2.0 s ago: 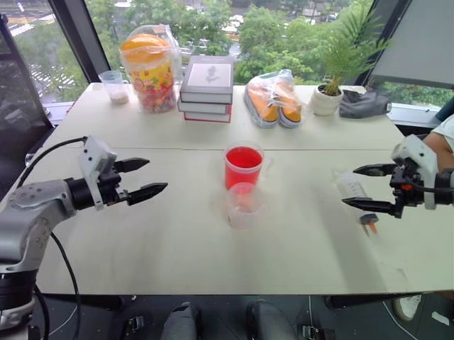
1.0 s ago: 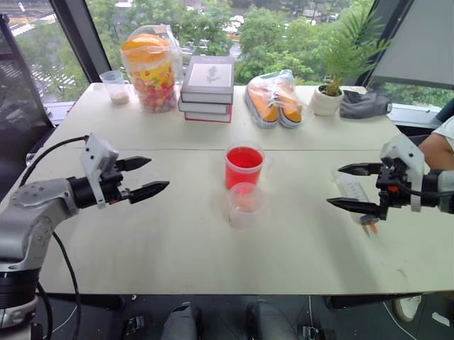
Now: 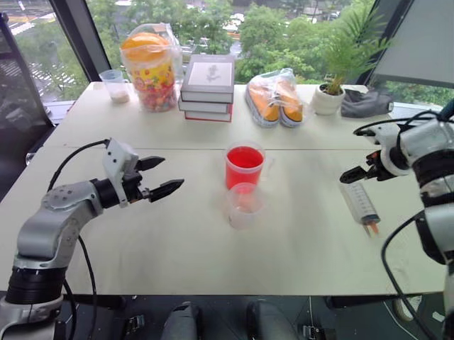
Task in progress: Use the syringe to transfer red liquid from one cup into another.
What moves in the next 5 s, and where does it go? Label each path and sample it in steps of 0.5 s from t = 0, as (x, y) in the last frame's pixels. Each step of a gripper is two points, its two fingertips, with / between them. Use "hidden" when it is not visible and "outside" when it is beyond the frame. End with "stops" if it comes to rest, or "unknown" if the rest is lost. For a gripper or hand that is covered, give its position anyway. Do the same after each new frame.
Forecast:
clear plastic syringe: (357, 198) (357, 198) (354, 198) (331, 92) (273, 95) (244, 127) (242, 130) (242, 131) (240, 133) (245, 127) (245, 125)
left gripper: (184, 180)/(165, 159) (186, 183)/(166, 161) (185, 183)/(165, 161) (180, 174)/(159, 151) (181, 152)/(160, 128) (209, 138)/(191, 113) (245, 115)/(231, 88) (260, 123)/(248, 98) (253, 107)/(249, 103) (255, 99)/(252, 95) (257, 91)/(253, 87)
right gripper: (340, 180)/(348, 174) (341, 195)/(348, 190) (336, 191)/(344, 185) (317, 79)/(330, 76) (259, 86)/(277, 79) (229, 120)/(245, 112) (228, 125)/(244, 115) (229, 130)/(244, 118) (226, 129)/(243, 118) (229, 124)/(246, 114) (230, 124)/(246, 114)

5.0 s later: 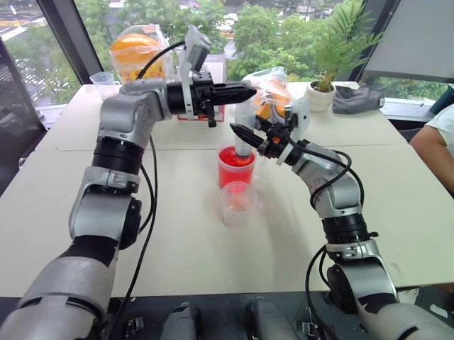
clear plastic syringe: (245, 125) (245, 123) (239, 120) (250, 96) (254, 114) (246, 155) (244, 156) (243, 158) (240, 162) (245, 164) (277, 161)
left gripper: (257, 91)/(253, 87) (258, 87)/(254, 83) (233, 110)/(223, 92) (215, 112)/(202, 92) (221, 111)/(210, 91) (238, 111)/(229, 91) (255, 114)/(251, 98) (254, 115)/(252, 111) (250, 121)/(248, 117) (246, 129)/(241, 114) (229, 143)/(219, 125)
right gripper: (230, 124)/(246, 114) (230, 126)/(246, 115) (223, 123)/(241, 110) (233, 104)/(253, 89) (234, 120)/(256, 106) (229, 158)/(248, 145) (228, 160)/(247, 146) (226, 161)/(245, 148) (223, 161)/(242, 149) (228, 159)/(246, 148) (260, 155)/(275, 147)

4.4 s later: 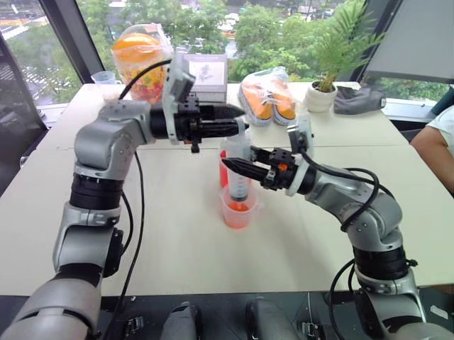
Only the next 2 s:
clear plastic syringe: (238, 164) (271, 162) (303, 160) (320, 176) (324, 187)
left gripper: (249, 126)/(245, 112) (233, 140)/(223, 123) (216, 154)/(201, 134) (208, 168)/(191, 145) (207, 176)/(189, 152)
right gripper: (221, 160)/(240, 149) (254, 156)/(269, 147) (286, 151)/(298, 145) (300, 168)/(311, 162) (297, 178)/(311, 171)

